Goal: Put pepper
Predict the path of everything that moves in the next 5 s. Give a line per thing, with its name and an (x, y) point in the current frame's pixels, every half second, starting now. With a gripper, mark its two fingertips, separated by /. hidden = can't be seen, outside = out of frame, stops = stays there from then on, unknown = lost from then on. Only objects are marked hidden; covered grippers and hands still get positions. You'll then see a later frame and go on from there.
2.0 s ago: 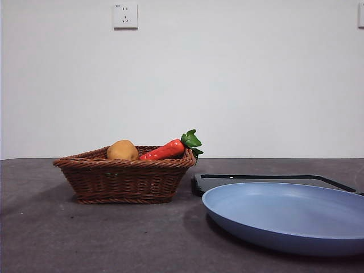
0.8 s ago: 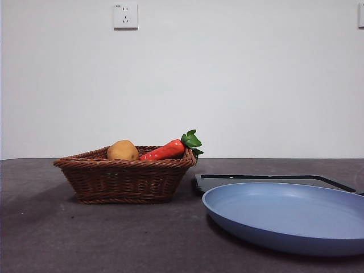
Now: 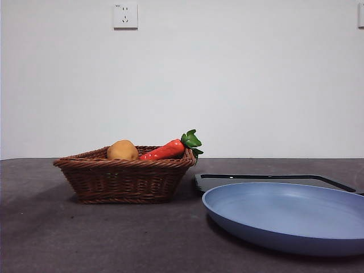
blue plate: (298, 218) (298, 218) (298, 218) (299, 198) (306, 112) (311, 51) (312, 43) (312, 42) (312, 43) (310, 51) (277, 107)
green pepper: hidden hidden hidden hidden hidden hidden hidden hidden hidden (131, 130) (169, 100)
left gripper: outside outside outside outside (42, 67)/(67, 45) (105, 137)/(132, 139) (120, 170)/(142, 172) (120, 174)/(138, 176) (114, 172)/(125, 175) (114, 137)/(128, 143) (146, 104)/(165, 109)
right gripper: outside (345, 172)/(363, 171) (344, 206)/(363, 207) (355, 212)/(363, 215) outside outside outside outside outside outside (343, 98)/(348, 102)

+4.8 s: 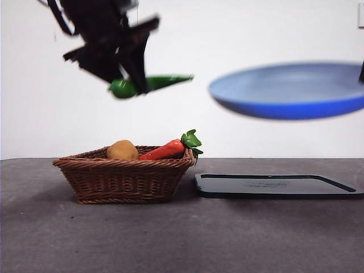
blue plate: (295, 90) (256, 127) (239, 139) (252, 130) (270, 152) (275, 171) (274, 176) stops
green pepper: (147, 85) (196, 119) (214, 130) (232, 122) (257, 146) (265, 165) (266, 170) stops
left gripper: (126, 89)/(144, 94) (171, 123)/(190, 128) (182, 133)/(210, 136) (147, 46)/(180, 56) outside outside outside outside outside outside outside
right gripper: (361, 82)/(363, 85) (321, 119)/(328, 121) (304, 130)/(313, 133) (312, 127)/(320, 130) (322, 153)/(328, 156) (321, 169)/(334, 175) (327, 103)/(347, 113) outside outside outside outside

